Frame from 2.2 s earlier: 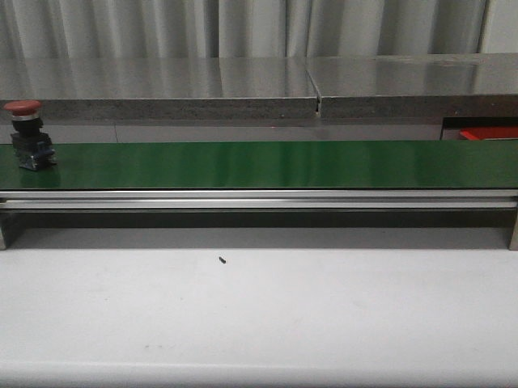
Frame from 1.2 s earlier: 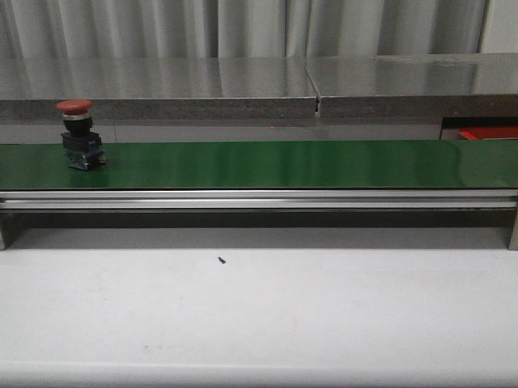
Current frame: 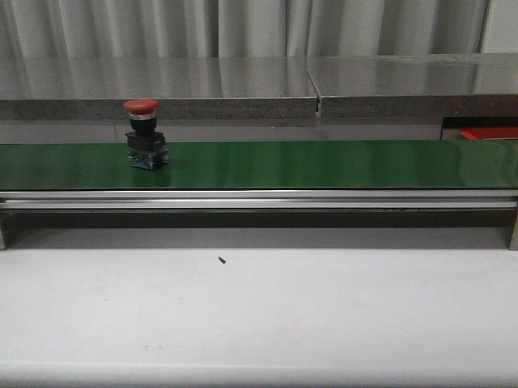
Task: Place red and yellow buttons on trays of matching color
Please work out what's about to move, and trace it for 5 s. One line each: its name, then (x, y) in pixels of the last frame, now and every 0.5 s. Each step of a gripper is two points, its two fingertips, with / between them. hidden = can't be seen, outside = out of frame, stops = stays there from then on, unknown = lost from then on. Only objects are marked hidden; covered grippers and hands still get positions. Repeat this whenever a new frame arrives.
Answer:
red push button: (146, 135) (175, 134) (202, 134) (228, 134) (255, 134) (281, 134) (307, 134) (334, 133) (361, 133) (389, 133) (412, 127)
yellow push button: hidden hidden hidden (4, 139) (19, 136) (43, 135) (69, 135) (94, 135) (120, 134) (146, 134) (173, 134)
robot's right gripper: outside outside outside outside outside outside outside outside (491, 73)/outside (401, 106)/(443, 106) (400, 119)/(424, 119)

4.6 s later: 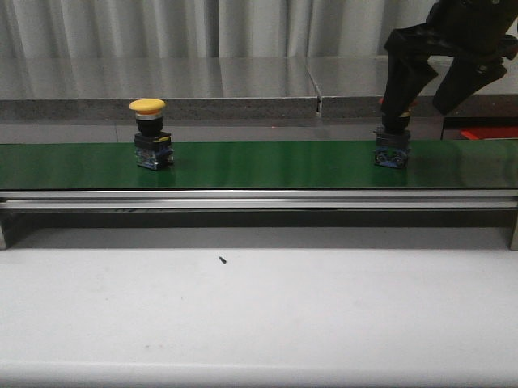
red push button: (394, 133) (417, 125) hidden hidden hidden hidden hidden hidden hidden hidden hidden
yellow push button: (151, 134) (178, 134) (206, 134) (233, 134) (259, 133) (287, 133) (312, 133) (338, 133) (368, 133) (396, 132) (425, 132)
robot's right gripper: (395, 109)/(437, 108) (405, 110)/(429, 111) outside outside outside outside outside outside outside outside/(501, 1) (504, 33)/outside

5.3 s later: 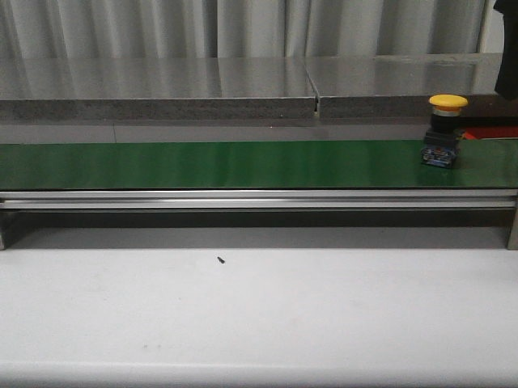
yellow push button: (444, 132) (476, 131) (490, 130) (506, 133) hidden hidden hidden hidden hidden hidden hidden
robot's right gripper: (510, 90)/outside (472, 113)/(509, 114) (467, 125)/(494, 125) (510, 110)/outside outside outside outside outside outside outside outside

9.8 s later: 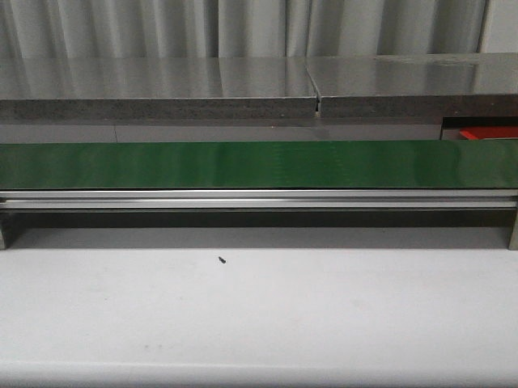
yellow push button: hidden hidden hidden hidden (3, 137) (21, 136) (45, 136) (70, 136) (100, 136) (127, 135) (154, 135)

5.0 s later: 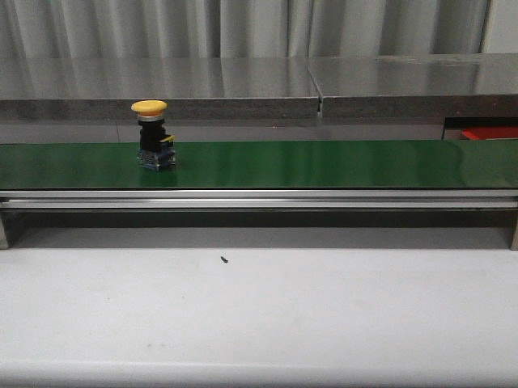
yellow push button: (154, 135) (177, 135) (203, 135) (231, 135) (260, 135) (287, 135) (314, 135) (341, 134) (367, 134) (397, 133) (422, 133)
red push button: hidden hidden hidden hidden hidden (54, 135) (80, 135) (105, 135) (130, 134) (159, 134) (184, 134)
robot's right gripper: outside outside outside outside outside outside outside outside outside (444, 87)/(488, 88) (405, 108)/(443, 107)

